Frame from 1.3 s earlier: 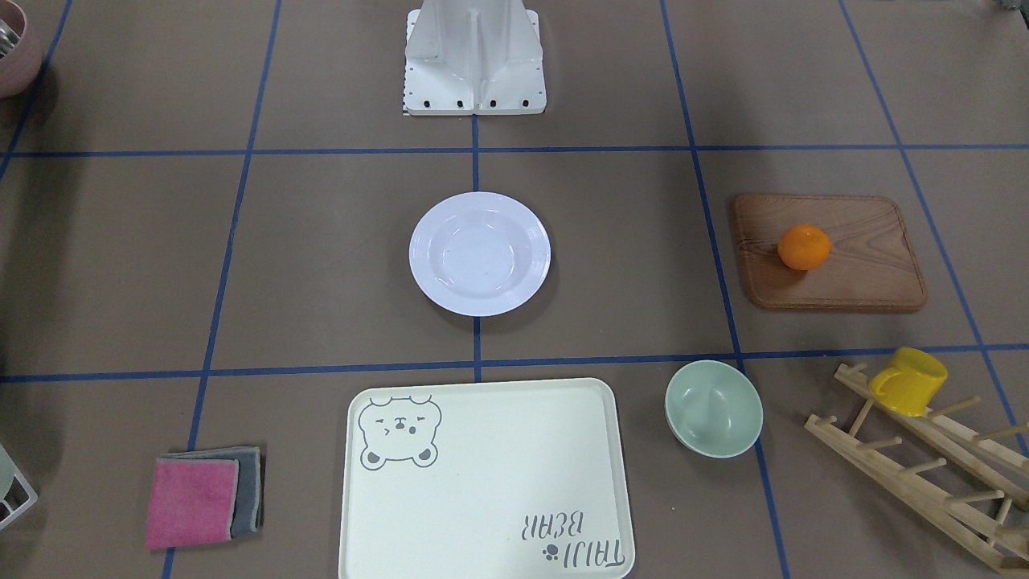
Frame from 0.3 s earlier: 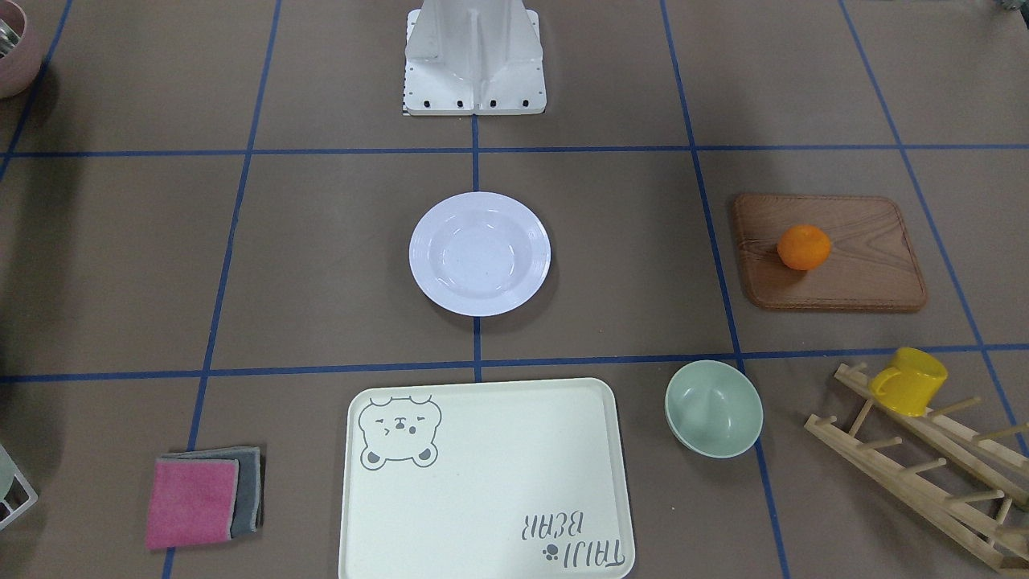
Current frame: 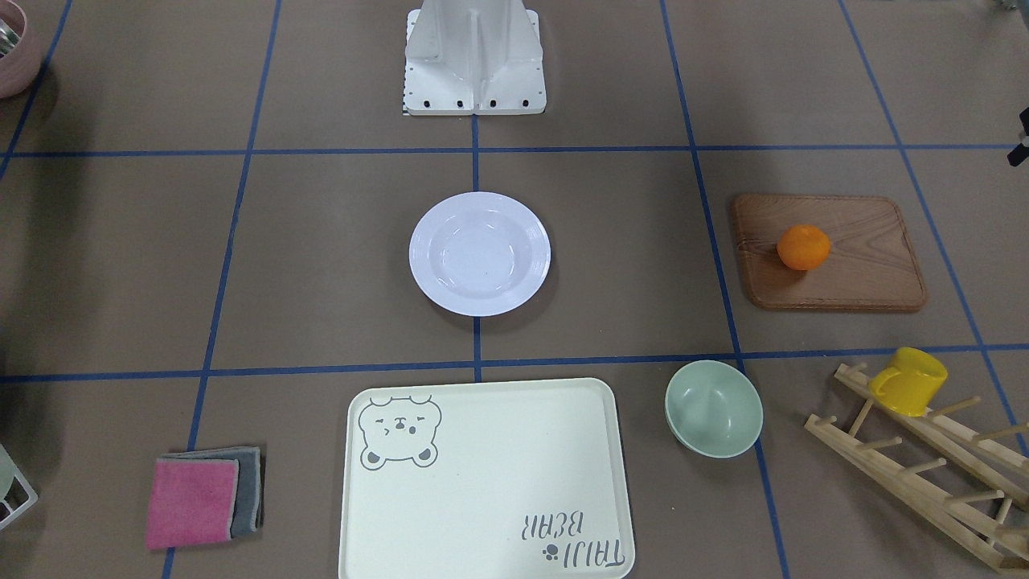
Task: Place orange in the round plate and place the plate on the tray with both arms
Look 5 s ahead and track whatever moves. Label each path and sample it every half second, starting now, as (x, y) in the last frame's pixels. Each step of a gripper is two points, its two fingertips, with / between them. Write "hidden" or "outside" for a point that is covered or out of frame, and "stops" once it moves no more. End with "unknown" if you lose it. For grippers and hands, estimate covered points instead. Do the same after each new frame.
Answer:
orange: (804, 248) (804, 248) (804, 248) (804, 248) (797, 246) (790, 243) (675, 239) (559, 240) (492, 254) (485, 255) (479, 255)
robot's left gripper: outside/(1016, 164) (986, 205)/(925, 184) (891, 226)/(833, 212) (852, 236)/(796, 224) (833, 258)/(779, 248) (813, 258)/(767, 247) (728, 258)/(681, 249) (573, 248)/(525, 247) (513, 261)/(468, 263) (514, 251)/(457, 250) (675, 256)/(608, 245)
robot's right gripper: outside outside outside outside outside outside outside (21, 249)/outside (72, 260)/(32, 260) (143, 264)/(111, 264) (223, 238)/(199, 238)

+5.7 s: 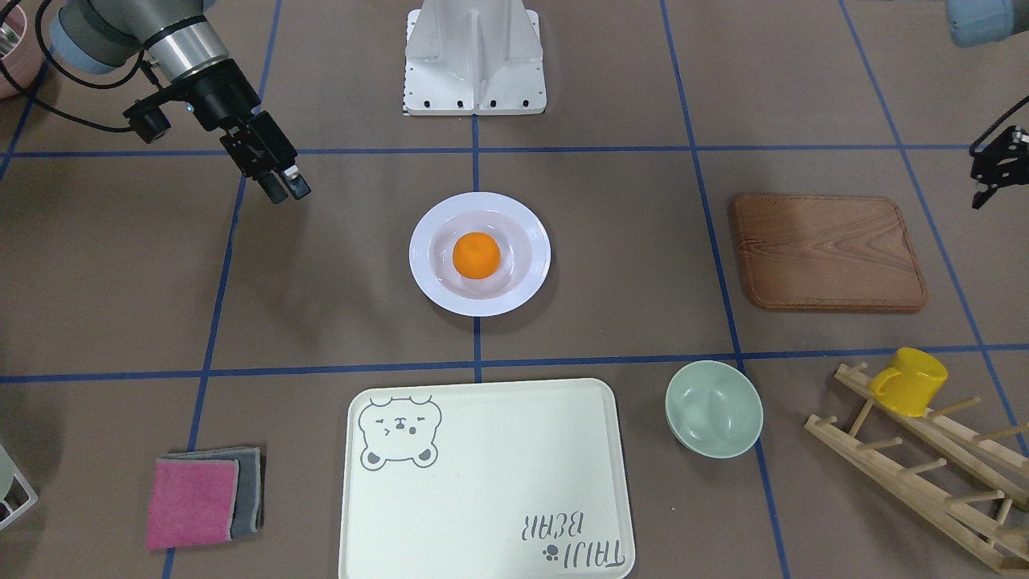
orange: (476, 256) (476, 256) (476, 256) (476, 256) (476, 256) (477, 264) (479, 282) (491, 296) (497, 324) (486, 397) (481, 518)
white round plate: (479, 253) (479, 253) (479, 253) (479, 253) (479, 253) (484, 258) (493, 269) (489, 278) (482, 302) (478, 371) (479, 489)
robot's left gripper: outside/(983, 204) outside outside stops
robot's right gripper: (304, 195)/(284, 200) (345, 164)/(326, 174) (379, 160)/(366, 168) (426, 170)/(414, 174) (434, 207)/(420, 206) (441, 232)/(430, 229) (441, 241)/(439, 240) (437, 241)/(436, 241) (423, 245)/(422, 245) (420, 319)/(420, 319) (435, 423)/(435, 422)

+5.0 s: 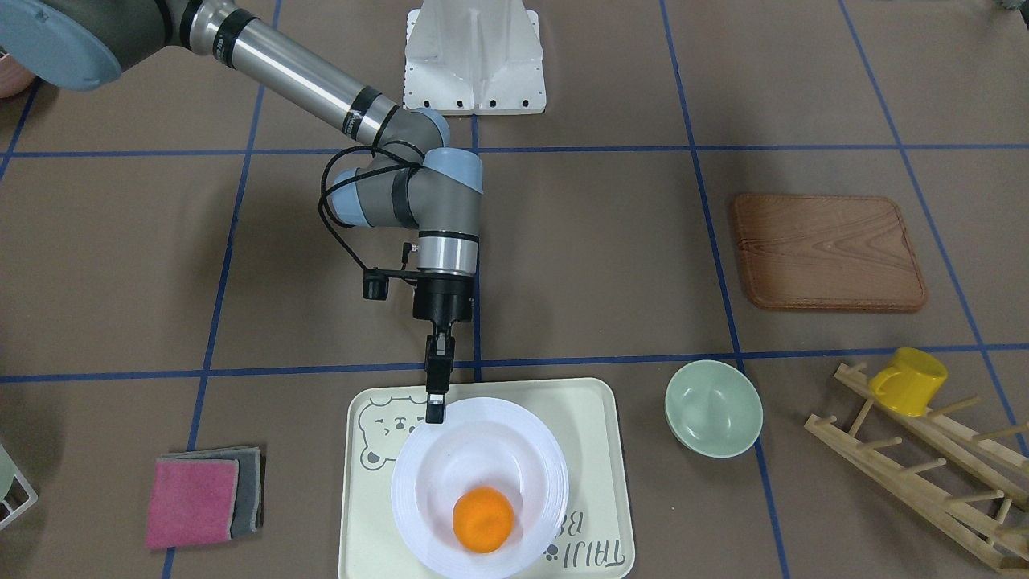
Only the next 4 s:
orange: (482, 519) (468, 501) (461, 498) (462, 505) stops
robot's right gripper: (436, 420)/(436, 419) (445, 398)/(432, 389) (379, 371)/(331, 350) (91, 370)/(12, 365) outside outside outside stops

